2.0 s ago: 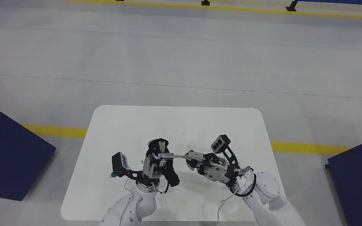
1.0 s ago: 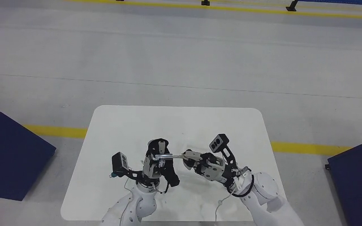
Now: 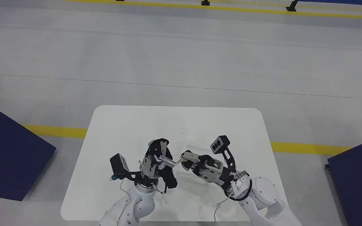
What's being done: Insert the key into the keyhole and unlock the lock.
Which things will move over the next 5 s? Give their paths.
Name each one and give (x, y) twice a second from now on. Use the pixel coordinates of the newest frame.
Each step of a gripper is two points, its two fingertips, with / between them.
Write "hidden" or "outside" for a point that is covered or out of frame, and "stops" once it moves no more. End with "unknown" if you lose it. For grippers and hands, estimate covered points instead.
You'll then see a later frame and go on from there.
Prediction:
black chain lock with silver cylinder: (164, 162) (156, 156) (158, 157) (160, 159) (153, 157) (150, 158) (152, 158) (154, 159) stops
silver key: (182, 160) (187, 153) (186, 152) (186, 149) (186, 148) (183, 152) (179, 152) (175, 151) (171, 151) (169, 152) (168, 152)
robot's left gripper: (164, 138)/(164, 139) (153, 133)/(153, 134) (154, 135)/(154, 136) (152, 139)/(152, 139) (142, 137)/(142, 138) (135, 139)/(135, 139) (142, 140)/(143, 140) stops
robot's right gripper: (182, 152)/(182, 152) (188, 145)/(188, 146) (191, 142)/(190, 143) (190, 142)/(190, 142) (191, 141)/(191, 141) (187, 144)/(187, 145) (181, 143)/(181, 143) (180, 143)/(180, 143) (177, 144)/(176, 144) (175, 144)/(175, 145) (174, 144)/(174, 144)

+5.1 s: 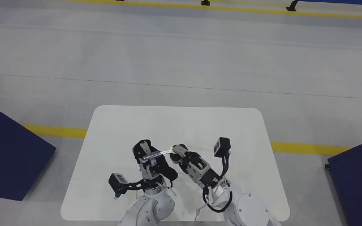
robot's right gripper: (174, 144)/(174, 144) (173, 143)/(173, 143) (171, 143)/(171, 143) (169, 145)/(169, 145) (168, 145)/(168, 145) (168, 145)/(168, 145) (167, 145)/(167, 145) (170, 139)/(167, 151) (183, 133)/(176, 153) (175, 141)/(175, 142) (171, 145)/(171, 145)

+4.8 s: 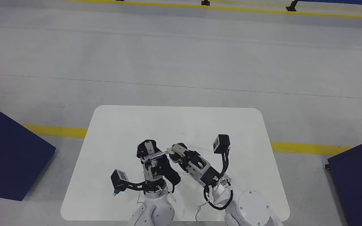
silver key: (166, 152) (168, 156) (171, 159) (172, 162) (172, 165) (171, 168) (172, 168) (172, 169) (172, 169) stops
robot's right gripper: (172, 143)/(172, 144) (170, 148)/(170, 148) (173, 152)/(173, 152) (173, 156)/(173, 156) (173, 158)/(173, 158) (175, 158)/(175, 159) (176, 155)/(177, 161) (176, 164)/(176, 166) (174, 169)/(174, 169) (178, 165)/(178, 165) (178, 166)/(178, 167)

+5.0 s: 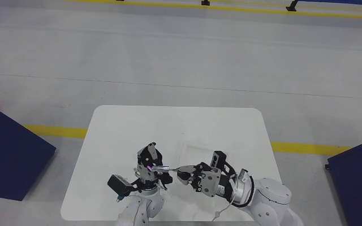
black chain lock with silver cylinder: (157, 165) (157, 164) (165, 175) (165, 175) (164, 175) (149, 161) (139, 149) (142, 144) (144, 141) (145, 150) (145, 151)
silver key: (175, 169) (176, 170) (176, 170) (175, 169) (172, 167) (157, 152) (148, 140) (152, 136) (154, 135) (150, 144) (149, 146)
robot's left gripper: (150, 142)/(151, 143) (150, 142)/(151, 143) (151, 142)/(152, 143) (149, 142)/(150, 142) (146, 141)/(146, 141) (131, 134)/(132, 134) (108, 97)/(109, 97) (122, 95)/(123, 95) (144, 113)/(145, 114) (146, 126)/(146, 127) (144, 132)/(144, 133)
robot's right gripper: (178, 166)/(178, 167) (179, 167)/(179, 167) (181, 167)/(180, 167) (188, 149)/(180, 175) (211, 144)/(200, 168) (212, 151)/(202, 169) stops

